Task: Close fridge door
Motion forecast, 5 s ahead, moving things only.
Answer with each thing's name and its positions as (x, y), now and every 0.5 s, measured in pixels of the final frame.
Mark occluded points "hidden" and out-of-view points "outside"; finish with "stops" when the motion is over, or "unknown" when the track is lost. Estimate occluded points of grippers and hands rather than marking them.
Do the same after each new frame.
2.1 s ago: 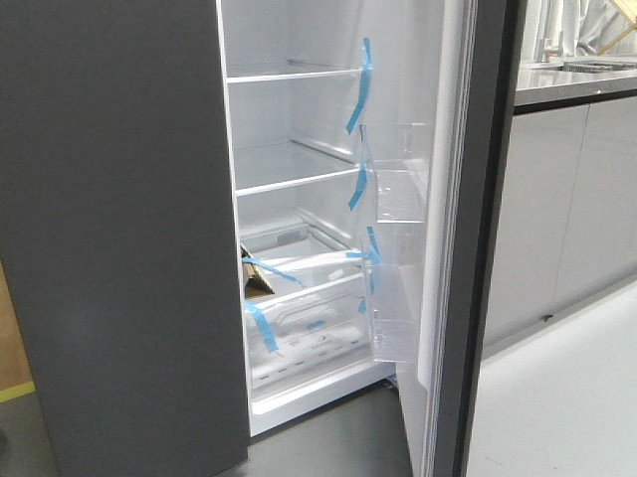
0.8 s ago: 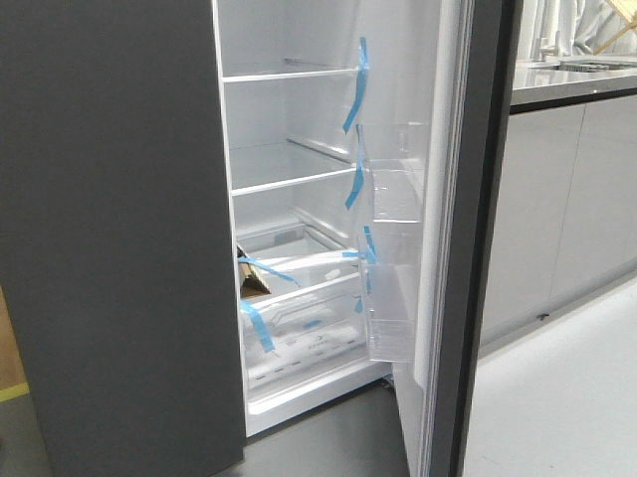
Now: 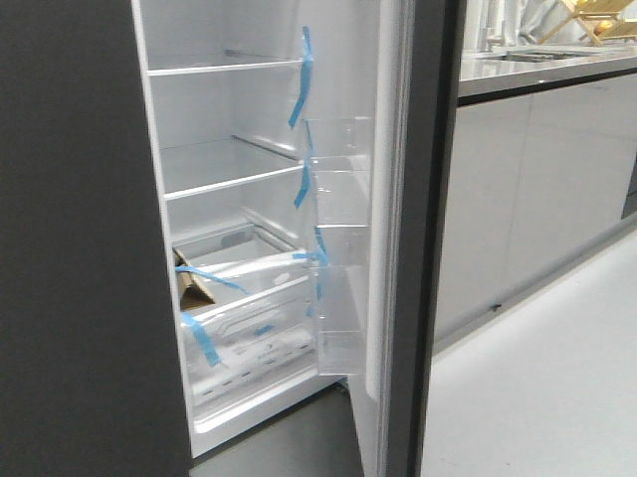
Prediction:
dark gray fridge door with clear bins: (388, 227) (360, 229) (360, 229) (320, 235) (367, 236) (451, 236) (478, 241) (484, 241) stops

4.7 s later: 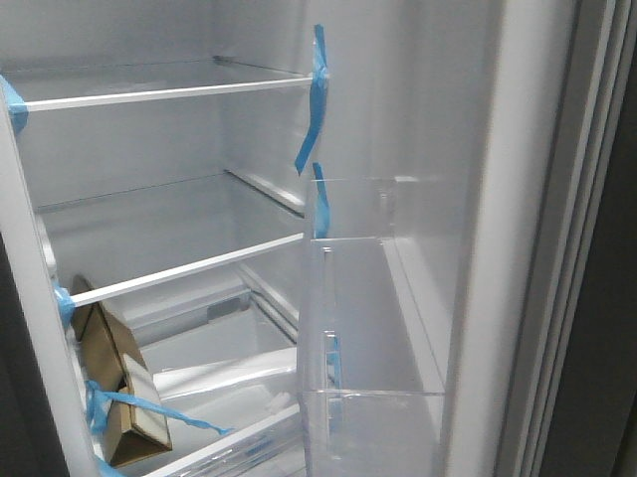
dark gray fridge door with clear bins: (484, 241) (484, 241) (483, 241) (438, 240) (293, 233) (244, 231) (233, 232) (222, 233) stops

